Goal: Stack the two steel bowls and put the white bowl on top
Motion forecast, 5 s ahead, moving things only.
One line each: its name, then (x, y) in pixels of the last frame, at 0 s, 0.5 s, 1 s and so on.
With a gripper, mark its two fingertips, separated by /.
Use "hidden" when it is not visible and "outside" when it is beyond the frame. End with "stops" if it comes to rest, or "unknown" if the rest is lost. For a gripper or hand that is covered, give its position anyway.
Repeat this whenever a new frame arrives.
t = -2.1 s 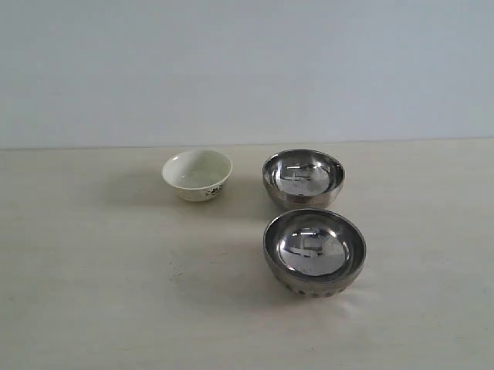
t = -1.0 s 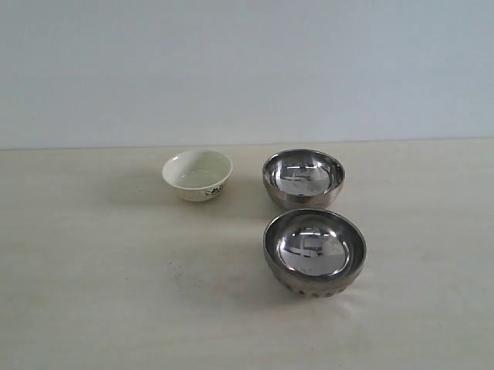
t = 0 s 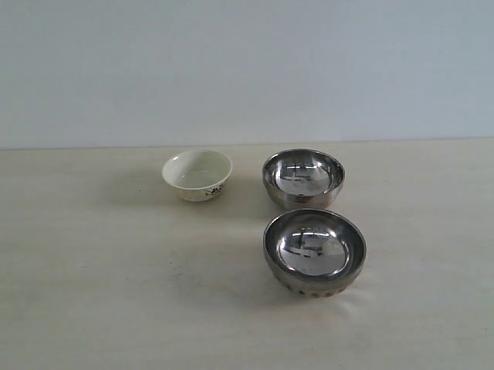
smooth steel bowl: (303, 180) (303, 180) (304, 179) (298, 179) (261, 180) (223, 180) (194, 235) (184, 278) (190, 284) (193, 287) (193, 288)
robot's right gripper: outside (369, 116)/(404, 123) (332, 160)/(361, 165) (331, 185)/(334, 186) (340, 114)/(343, 114) (270, 126)/(273, 127) (224, 229)/(227, 229) (221, 272)/(224, 272) (229, 275)/(233, 275) (230, 276)/(233, 276) (222, 274)/(240, 273)

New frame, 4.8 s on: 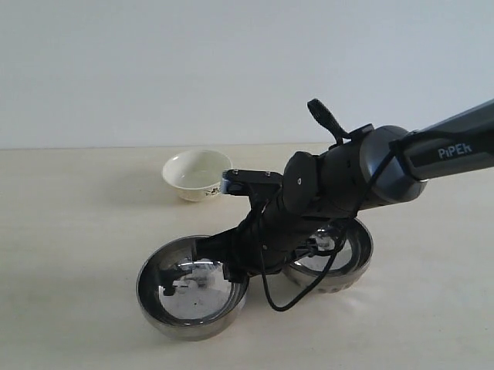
smooth steel bowl: (193, 288) (193, 288) (191, 288) (191, 288) (191, 288) (191, 288) (191, 288) (191, 288) (190, 291) (196, 296) (201, 296)
dimpled steel bowl: (322, 248) (322, 248) (322, 248) (322, 248) (324, 248) (321, 221) (273, 234) (215, 259) (189, 273) (199, 273) (204, 274)
robot's right gripper: (223, 273)/(240, 273) (221, 272)/(239, 271) (283, 189)/(302, 189) (358, 226)/(377, 227) (358, 247)/(369, 247) (362, 228)/(363, 228) (248, 195)/(249, 195) (225, 250)/(226, 250) (229, 255)/(230, 255) (240, 255)/(240, 255) (248, 253)/(248, 253)

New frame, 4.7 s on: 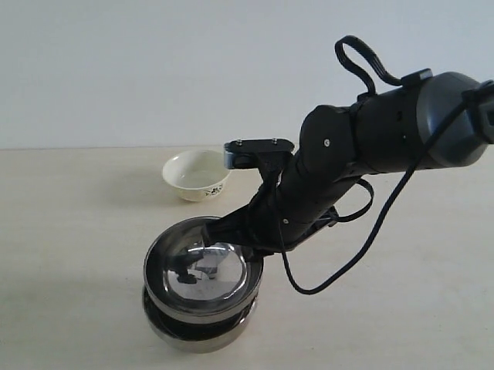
dimpled steel bowl: (204, 273) (205, 275) (206, 277) (206, 274) (205, 269) (205, 272) (204, 278) (204, 282) (204, 282) (203, 284) (201, 287)
robot's right gripper: (245, 254)/(246, 254) (247, 253)/(248, 253) (249, 260)/(249, 260) (248, 261)/(249, 261) (248, 253)/(248, 253) (237, 255)/(250, 253) (235, 254)/(250, 251) (235, 244)/(250, 241) (233, 225)/(248, 222) (242, 234)/(242, 234) (241, 249)/(241, 249)

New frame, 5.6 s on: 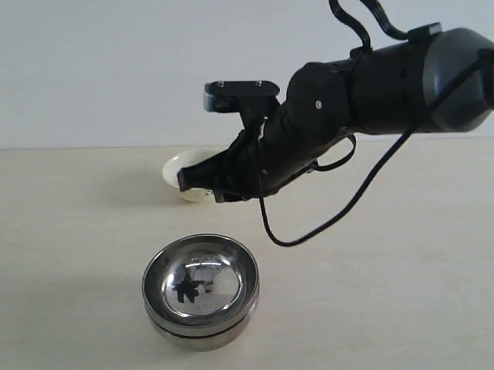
white ceramic bowl: (197, 175) (197, 175) (197, 175) (195, 176) (185, 182) (182, 182) (174, 183) stops
robot's right gripper: (215, 197)/(231, 194) (213, 161)/(239, 160) (213, 173)/(236, 173) (214, 179)/(238, 184) (218, 183)/(219, 183) (215, 193)/(216, 193) (212, 184)/(214, 185) (196, 181)/(201, 183) (178, 176)/(210, 185) (178, 182)/(208, 191) (188, 192)/(206, 197)

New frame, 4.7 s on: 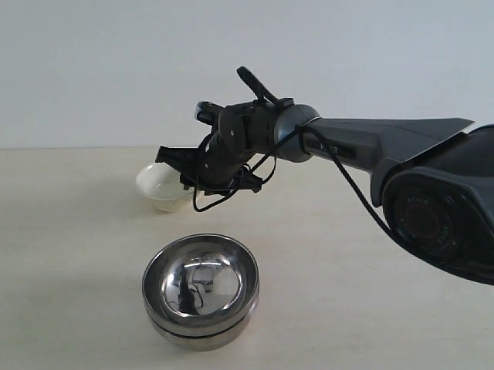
white ceramic bowl: (171, 184) (173, 184) (162, 194) (132, 179) (146, 185) (184, 206) (202, 246) (200, 260) (195, 266) (197, 275) (198, 282)
robot's right gripper: (185, 185)/(205, 190) (187, 191)/(207, 196) (197, 193)/(197, 193) (174, 170)/(174, 170) (184, 165)/(184, 165) (229, 181)/(230, 181) (250, 231)/(250, 231) (243, 239)/(243, 239) (237, 250)/(237, 250) (240, 263)/(240, 263) (240, 267)/(240, 267)

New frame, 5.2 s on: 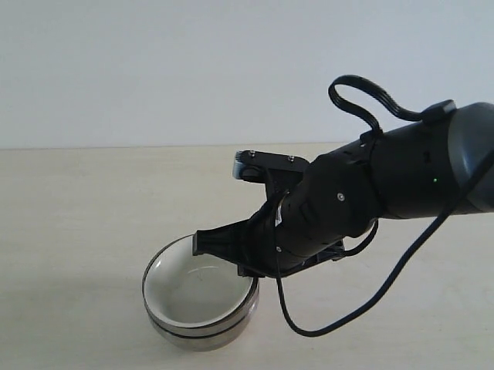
white ceramic bowl: (198, 284) (201, 286) (206, 286) stops
robot's right gripper: (241, 268)/(241, 268) (231, 267)/(249, 268) (242, 256)/(261, 254) (224, 249)/(224, 249) (221, 288)/(221, 288) (208, 279)/(208, 279) (216, 222)/(216, 222) (305, 259)/(305, 259) (316, 265)/(316, 265) (456, 226)/(456, 226) outside

